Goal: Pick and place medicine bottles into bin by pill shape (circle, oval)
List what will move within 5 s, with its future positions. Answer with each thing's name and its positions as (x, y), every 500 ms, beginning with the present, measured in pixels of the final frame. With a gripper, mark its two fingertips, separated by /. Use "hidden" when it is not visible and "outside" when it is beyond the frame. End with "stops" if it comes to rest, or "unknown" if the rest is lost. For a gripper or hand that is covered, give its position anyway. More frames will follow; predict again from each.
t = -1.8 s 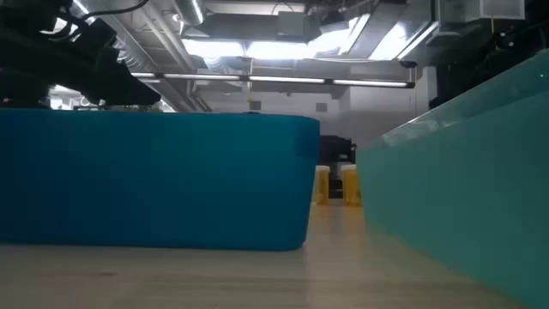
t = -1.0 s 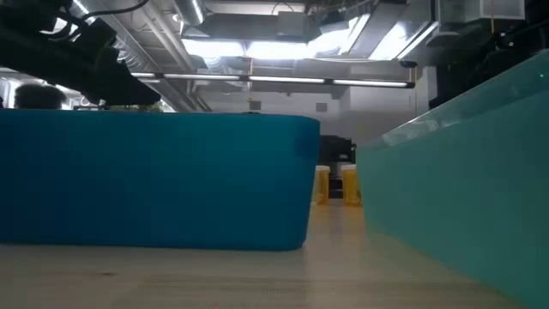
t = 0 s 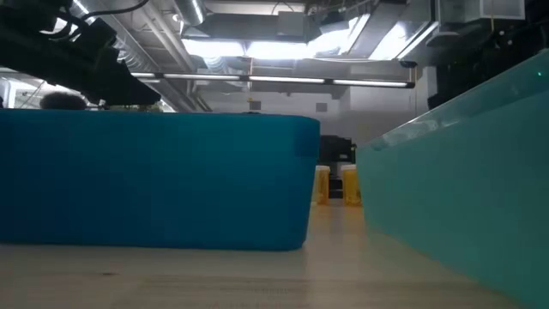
robot's left gripper: (154, 101)/(160, 98) (155, 98)/(161, 94) (147, 99)/(157, 95) (156, 95)/(165, 89) (167, 95)/(171, 83) (167, 96)/(171, 86) (167, 95)/(171, 84) (173, 95)/(176, 83) (174, 103)/(178, 92) (176, 104)/(177, 93) (195, 73)/(197, 64)
robot's right gripper: (430, 102)/(432, 111) (429, 101)/(433, 114) (429, 103)/(436, 117) (430, 104)/(443, 112) (429, 100)/(432, 120) (429, 102)/(432, 119) (429, 103)/(432, 119) (427, 104)/(433, 119) (432, 86)/(438, 104) (429, 104)/(438, 120) (429, 104)/(437, 120)

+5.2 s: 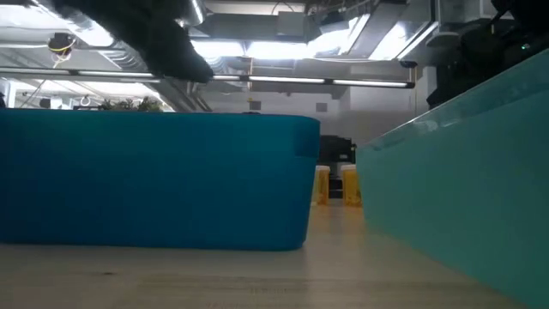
robot's left gripper: (208, 84)/(214, 79) (212, 147)/(213, 148) (203, 178)/(202, 180) (227, 174)/(228, 175) (230, 179)/(231, 180) (230, 179)/(231, 180) (238, 118)/(239, 116) (211, 109)/(207, 105) (241, 161)/(239, 159) (238, 171)/(236, 170) (237, 172)/(234, 170)

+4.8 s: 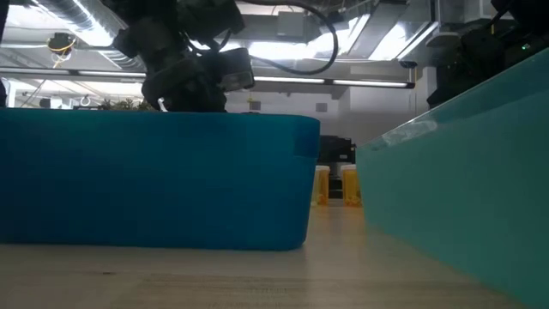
robot's left gripper: (237, 172)/(234, 170) (239, 169)/(235, 165) (292, 103)/(292, 98) (283, 96)/(286, 95) (250, 133)/(253, 132) (239, 143)/(242, 144) (239, 142)/(244, 143) (233, 147)/(238, 146) (219, 158)/(223, 158) (247, 184)/(251, 185) (268, 174)/(273, 174)

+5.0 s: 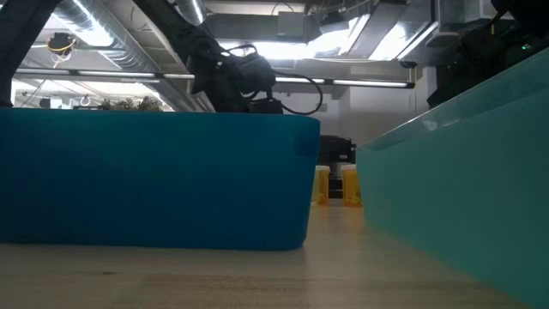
clear medicine bottle: hidden hidden hidden hidden hidden (222, 100) (195, 97) (183, 102) (189, 111) (192, 122) hidden
robot's left gripper: (268, 174)/(273, 174) (265, 176)/(269, 177) (266, 176)/(268, 177) (265, 176)/(267, 176) (250, 125)/(252, 124) (224, 90)/(222, 87) (204, 93)/(199, 88) (189, 70)/(185, 65) (193, 112)/(190, 108) (202, 110)/(200, 106) (200, 135)/(196, 132)

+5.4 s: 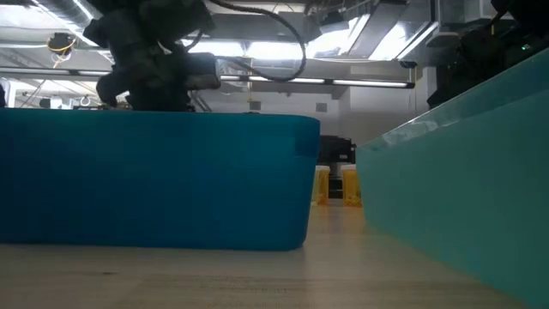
robot's left gripper: (194, 170)/(190, 169) (206, 167)/(202, 167) (207, 167)/(201, 167) (238, 125)/(234, 121) (258, 92)/(258, 95) (254, 99)/(255, 101) (275, 99)/(278, 100) (257, 157)/(259, 158) (267, 186)/(268, 188) (284, 174)/(287, 176) (284, 174)/(286, 175)

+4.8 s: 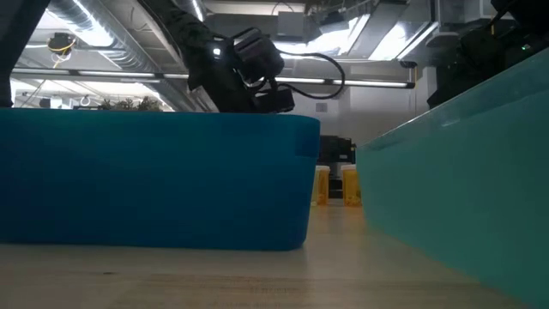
robot's left gripper: (283, 174)/(286, 176) (284, 172)/(286, 173) (279, 83)/(279, 79) (230, 48)/(218, 40) (277, 147)/(268, 147) (280, 159)/(271, 161) (285, 166)/(275, 169) (286, 160)/(267, 165) (294, 64)/(295, 68) (292, 139)/(291, 142) (304, 165)/(302, 167)

